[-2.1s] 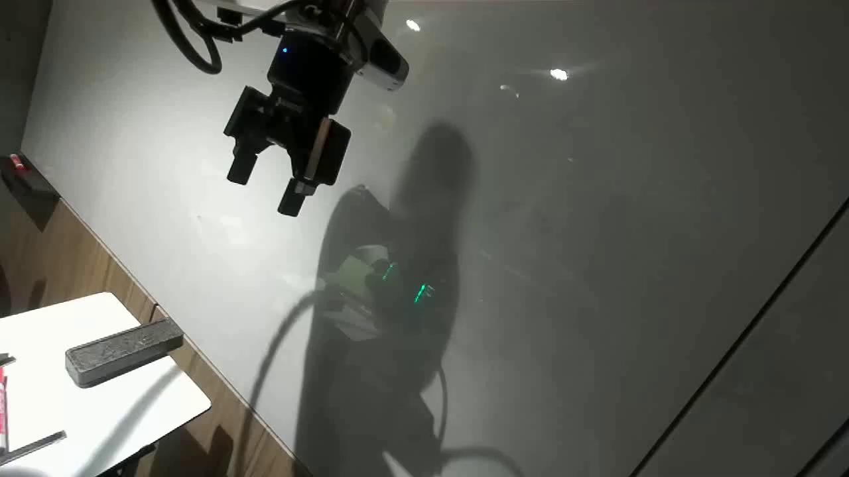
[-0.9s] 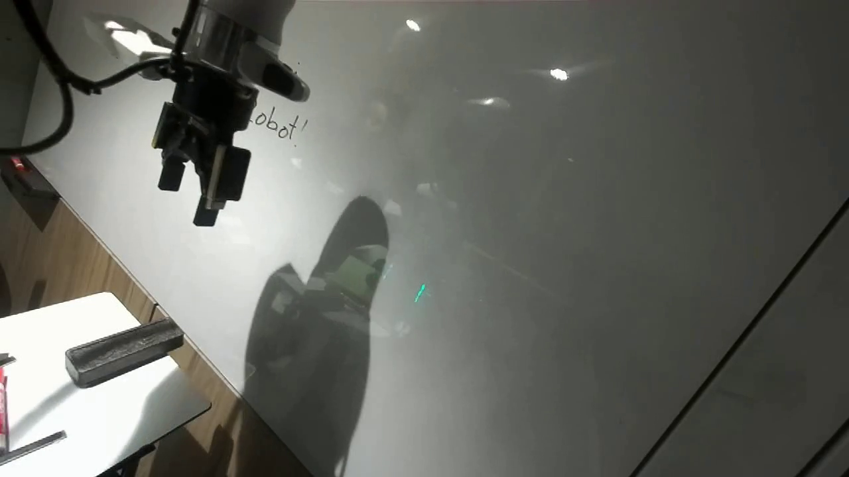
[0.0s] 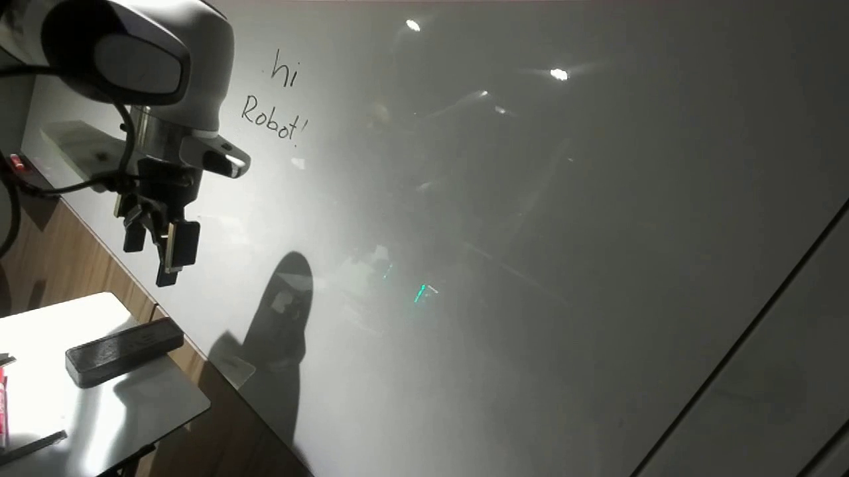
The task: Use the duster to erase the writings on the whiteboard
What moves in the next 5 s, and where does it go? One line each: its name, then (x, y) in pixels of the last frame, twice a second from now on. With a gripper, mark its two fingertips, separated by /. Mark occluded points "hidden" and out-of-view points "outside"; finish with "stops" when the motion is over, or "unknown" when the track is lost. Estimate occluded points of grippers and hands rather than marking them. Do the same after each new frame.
dark gray duster: (125, 352) (125, 352) (125, 352) (125, 352) (125, 351) (163, 297) (226, 211) (255, 163) (257, 151) (272, 133) (288, 114)
gripper: (164, 284)/(133, 254) (143, 324)/(112, 292) (139, 351)/(107, 318) (135, 361)/(103, 329) (123, 361)/(104, 343) (155, 323)/(136, 307) (237, 209)/(218, 196) (256, 172)/(238, 161) (254, 160)/(236, 149) (284, 126)/(267, 116) (289, 130)/(273, 120)

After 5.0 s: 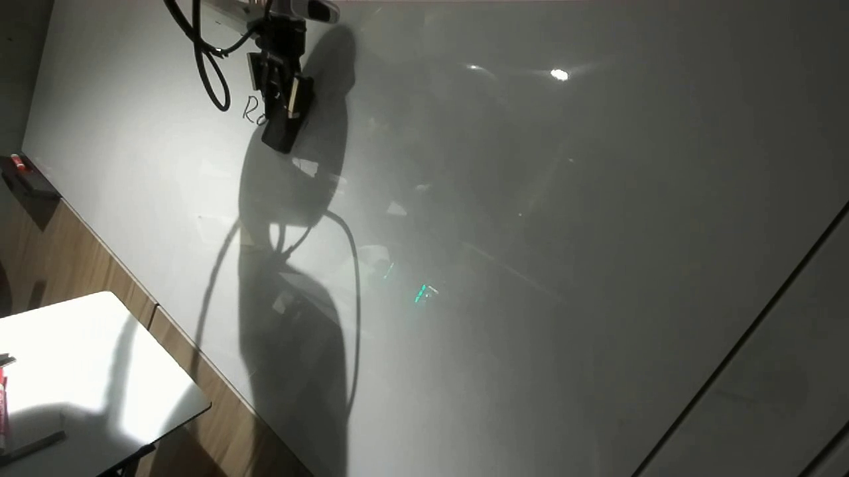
dark gray duster: (288, 114) (298, 144) (296, 145) (261, 118) (236, 100) (236, 92) (256, 79) (277, 67) (298, 64) (315, 66) (277, 112)
gripper: (289, 130)/(273, 120) (298, 161)/(281, 151) (298, 163)/(281, 154) (265, 133)/(248, 125) (231, 111)/(215, 103) (236, 109)/(220, 102) (260, 94)/(244, 89) (280, 86)/(263, 81) (302, 84)/(284, 80) (317, 85)/(299, 81) (306, 146)/(287, 137)

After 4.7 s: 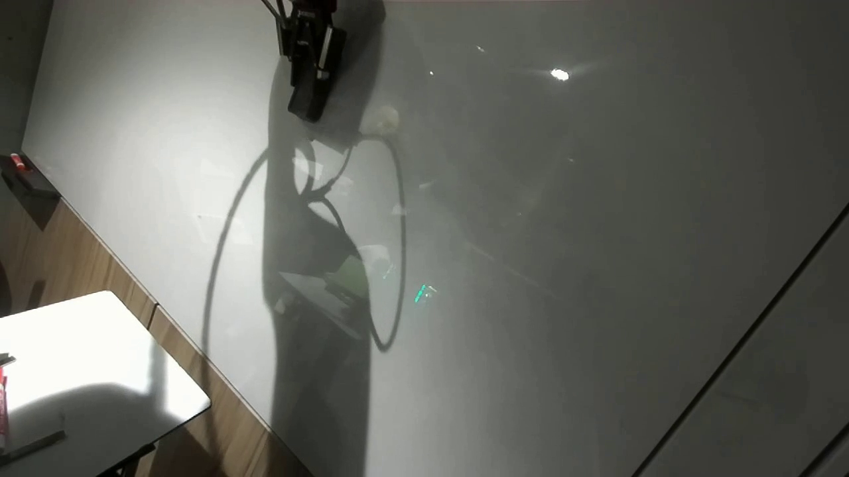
dark gray duster: (317, 73) (242, 146) (168, 219) (123, 270) (98, 306) (79, 337) (83, 346) stops
gripper: (317, 97)/(299, 91) (272, 184)/(253, 173) (169, 244)/(148, 230) (110, 294)/(89, 277) (93, 325)/(72, 307) (71, 351)/(50, 332) (76, 351)/(51, 327) (89, 349)/(53, 316) (134, 306)/(98, 277) (153, 232)/(110, 205) (141, 206)/(91, 179)

